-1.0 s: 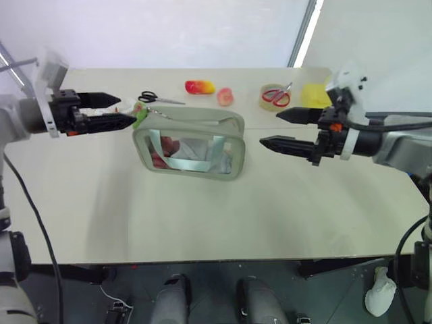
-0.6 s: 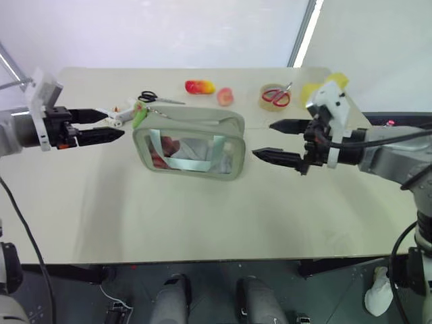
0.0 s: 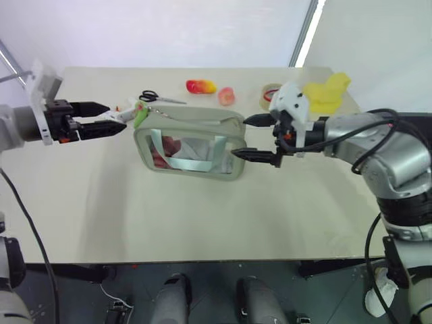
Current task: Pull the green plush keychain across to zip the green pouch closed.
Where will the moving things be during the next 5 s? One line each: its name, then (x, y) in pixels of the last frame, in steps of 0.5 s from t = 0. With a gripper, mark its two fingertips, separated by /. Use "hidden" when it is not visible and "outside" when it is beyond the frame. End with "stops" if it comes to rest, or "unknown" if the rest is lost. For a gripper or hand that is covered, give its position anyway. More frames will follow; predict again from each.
green pouch with clear window: (190, 142) (190, 142) (191, 143) (207, 141) (210, 143) (210, 143) (211, 143) (210, 143) (209, 144) stops
green plush keychain: (140, 114) (140, 114) (142, 114) (155, 117) (157, 117) (159, 116) (159, 115) (159, 115) (159, 113) (157, 107) (153, 103)
left gripper: (111, 109)/(127, 126) (114, 111)/(130, 130) (113, 108)/(130, 126) (113, 106)/(131, 124) (118, 108)/(135, 126) (120, 108)/(137, 125) (123, 105)/(139, 122) (126, 104)/(143, 121) (132, 106)/(148, 121) (146, 114)/(164, 124) (161, 117)/(165, 120)
right gripper: (242, 122)/(230, 151) (232, 121)/(221, 150) (230, 132)/(225, 152) (250, 132)/(245, 141) (253, 133)/(246, 149) (239, 130)/(236, 147) (226, 130)/(224, 141) (229, 130)/(226, 139) (232, 129)/(226, 145) (233, 141)/(226, 149) (233, 141)/(226, 149)

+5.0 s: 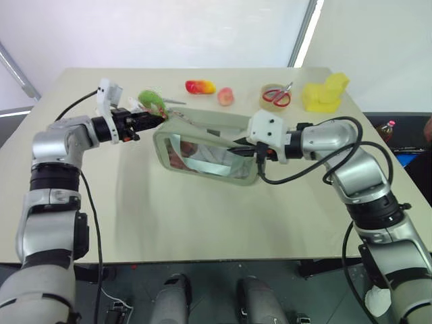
green plush keychain: (153, 103) (178, 76) (193, 97) (196, 105) (198, 111) (197, 112) (197, 113) (200, 113) (201, 113) (217, 87) (302, 105)
left gripper: (161, 117)/(165, 120) (180, 90)/(182, 93) (175, 103)/(181, 113) (156, 104)/(168, 123) (150, 112)/(161, 132) (165, 136)/(169, 139) (166, 141)/(169, 143) (169, 141)/(172, 143) (170, 140)/(173, 143) (171, 140)/(174, 142) (173, 140)/(176, 142)
right gripper: (233, 141)/(226, 149) (232, 140)/(226, 148) (232, 138)/(225, 146) (231, 135)/(225, 143) (229, 133)/(223, 141) (232, 130)/(225, 142) (235, 112)/(228, 136) (217, 94)/(204, 104) (211, 106)/(206, 110) (228, 80)/(225, 83) (315, 101)/(313, 103)

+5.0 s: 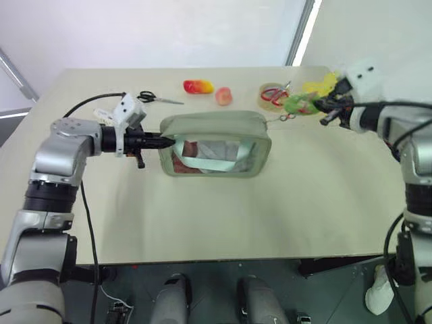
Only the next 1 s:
green plush keychain: (302, 105) (272, 167) (271, 154)
left gripper: (173, 140)/(176, 142) (172, 140)/(175, 142) (161, 129)/(173, 151)
right gripper: (315, 101)/(313, 103) (268, 164)/(265, 167) (300, 117)/(281, 135)

